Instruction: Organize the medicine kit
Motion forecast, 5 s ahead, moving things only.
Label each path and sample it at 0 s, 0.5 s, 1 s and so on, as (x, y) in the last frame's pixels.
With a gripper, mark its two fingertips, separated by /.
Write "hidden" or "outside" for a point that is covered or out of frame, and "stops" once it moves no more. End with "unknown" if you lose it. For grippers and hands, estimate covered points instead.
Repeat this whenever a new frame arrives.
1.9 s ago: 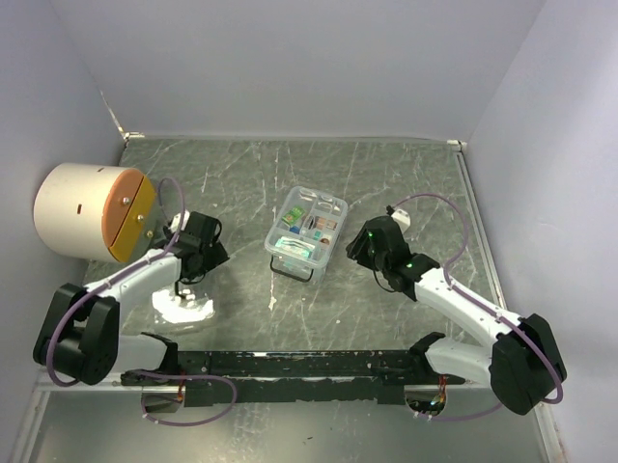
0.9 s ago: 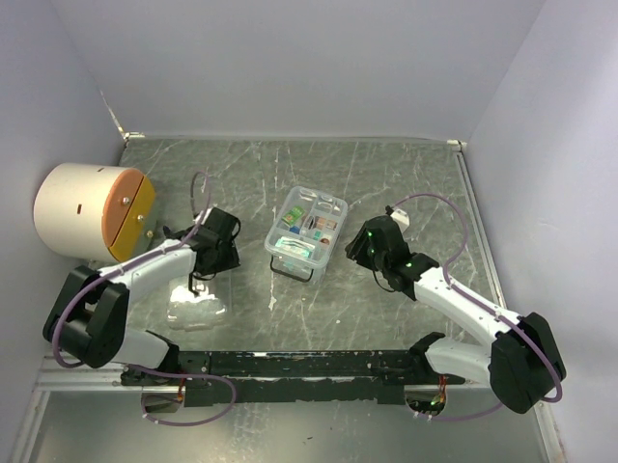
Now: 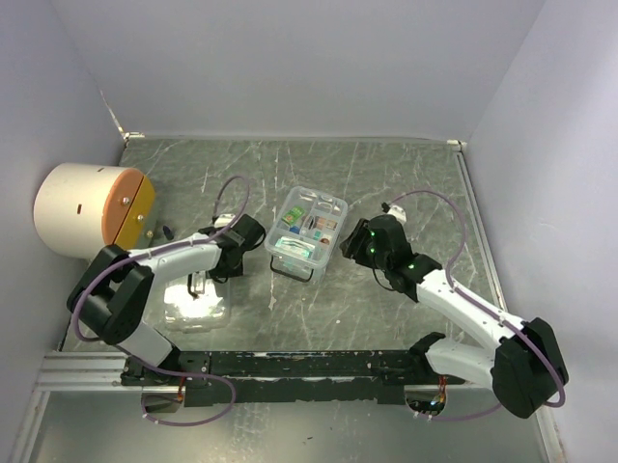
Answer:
clear lid with black handle: (199, 291) (208, 290) (214, 288) (217, 286) (216, 286) (216, 286) (218, 279) (237, 271) (240, 270) (220, 257) (242, 226)
robot's left gripper: (213, 274)/(229, 272) (222, 265)/(237, 262) (228, 260)/(243, 256) (223, 254)/(238, 249) (218, 256)/(233, 250) (216, 256)/(230, 250) (207, 254)/(233, 243) (201, 240)/(229, 229) (188, 238)/(215, 225) (174, 230)/(200, 214) (167, 219)/(195, 203)
robot's right gripper: (341, 245)/(356, 250) (311, 250)/(330, 251) (274, 272)/(294, 270) (248, 283)/(267, 278) (229, 284)/(249, 279) (227, 284)/(236, 282) (227, 275)/(234, 274) (235, 273)/(238, 272) (235, 271)/(236, 271) (222, 249)/(223, 250) (253, 214)/(253, 215)

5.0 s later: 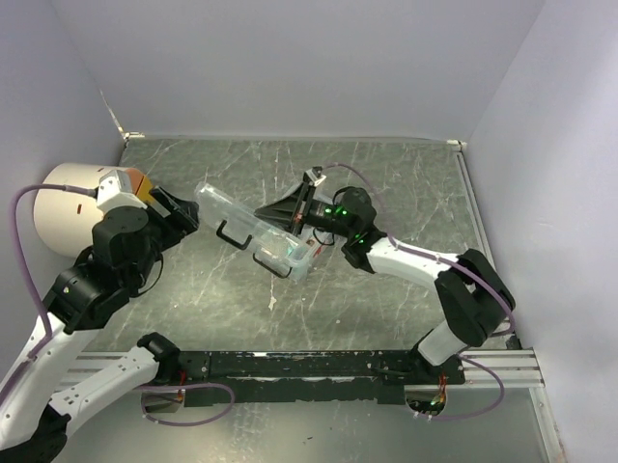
clear lid with black handle: (244, 224) (274, 209) (292, 208) (299, 216) (302, 223) (305, 228) (305, 232) (302, 233) (300, 228) (302, 220) (302, 219)
robot's left gripper: (168, 218)/(195, 203) (189, 217)/(218, 205) (209, 217)/(238, 208) (238, 215)/(265, 208) (249, 221)/(274, 215) (249, 222)/(270, 216) (251, 215)/(270, 210) (262, 209)/(276, 205) (267, 201)/(279, 198) (277, 187)/(289, 184) (265, 185)/(289, 182)
robot's right gripper: (256, 212)/(256, 213) (299, 198)/(298, 199) (325, 196)/(325, 198) (336, 205)/(334, 207) (337, 213)/(334, 221) (336, 216)/(341, 227) (338, 229)/(343, 234) (330, 239)/(334, 242) (327, 238)/(331, 242) (322, 235)/(326, 239) (326, 230)/(335, 238)

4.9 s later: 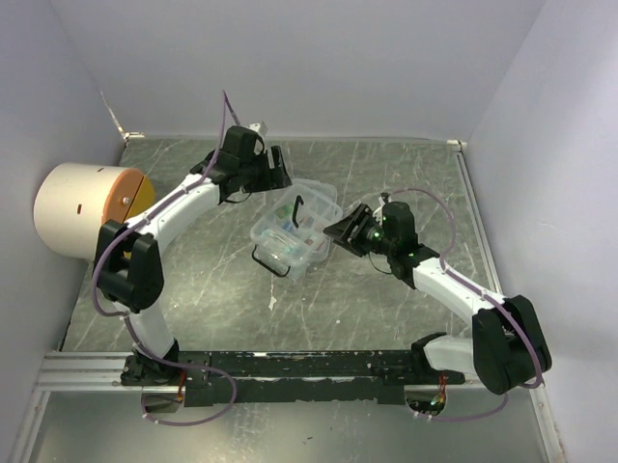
robot's left gripper: (267, 186)/(291, 183) (260, 201)/(277, 200) (272, 204)/(279, 204) (275, 202)/(282, 202) (274, 202)/(280, 202) (270, 205)/(278, 205) (248, 205)/(270, 203) (226, 238)/(247, 232) (219, 252)/(243, 240) (238, 242)/(256, 233) (253, 233)/(263, 228)
robot's right gripper: (325, 230)/(334, 239) (326, 233)/(332, 238) (319, 238)/(324, 242) (313, 244)/(318, 248) (317, 237)/(324, 241) (317, 228)/(328, 232) (296, 201)/(317, 202) (300, 202)/(322, 201) (314, 215)/(336, 213) (319, 199)/(340, 197) (329, 213)/(342, 213)

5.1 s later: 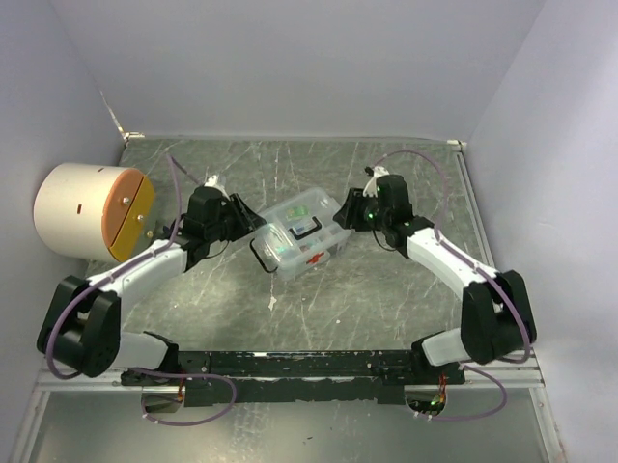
robot's left gripper: (256, 227)/(265, 223) (262, 206)/(272, 202) (230, 201)/(258, 194) (222, 238)/(243, 224) (243, 245)/(255, 228) (249, 244)/(255, 223) (246, 244)/(252, 223) (246, 251)/(249, 227) (255, 243)/(254, 220) (255, 238)/(258, 217) (254, 243)/(265, 229)
robot's right gripper: (333, 219)/(345, 219) (332, 236)/(343, 238) (327, 216)/(351, 219) (278, 213)/(304, 207) (277, 218)/(303, 211) stops

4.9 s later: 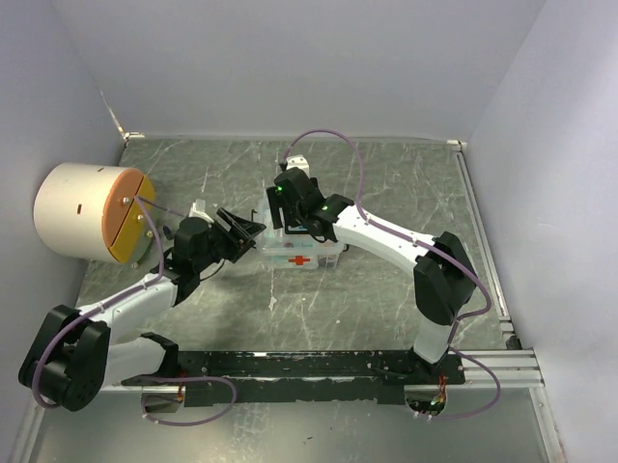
robot's left gripper: (254, 242)/(264, 227) (256, 240)/(264, 234) (251, 242)/(266, 233) (235, 233)/(260, 224) (241, 223)/(265, 219) (243, 226)/(265, 223) (243, 224)/(263, 220) (243, 223)/(264, 219) (244, 217)/(268, 215) (275, 210)/(303, 217) (282, 221)/(307, 229)
robot's right gripper: (277, 218)/(302, 212) (277, 218)/(302, 212) (278, 217)/(304, 212) (313, 194)/(340, 197) (348, 224)/(367, 233) (344, 227)/(351, 230) (339, 228)/(345, 230) (343, 228)/(360, 241) (342, 228)/(351, 246) (338, 229)/(341, 247) (338, 223)/(341, 236)

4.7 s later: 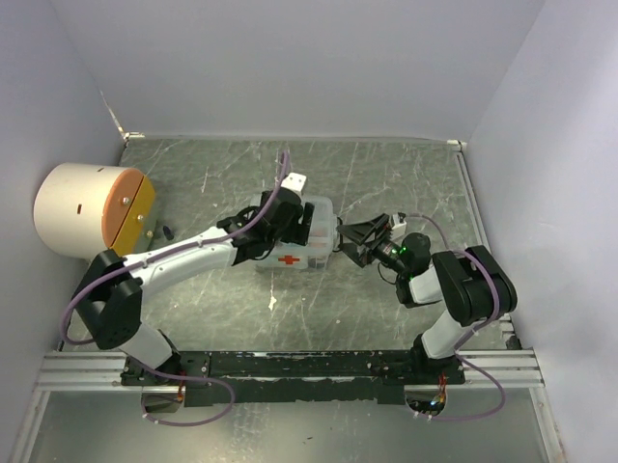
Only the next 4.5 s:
robot's left gripper: (281, 221)/(307, 229) (283, 221)/(307, 228) (283, 221)/(306, 228) (283, 221)/(306, 228) (284, 221)/(305, 227) (284, 220)/(306, 227) (284, 220)/(306, 227) (283, 220)/(306, 227) (252, 197)/(285, 201) (177, 213)/(211, 216)
robot's right gripper: (338, 227)/(339, 244) (338, 220)/(345, 232) (334, 220)/(342, 230) (326, 222)/(336, 228) (325, 222)/(335, 226) (325, 220)/(340, 225) (328, 220)/(337, 223) (329, 220)/(338, 223) (344, 205)/(374, 212) (386, 217)/(420, 224)

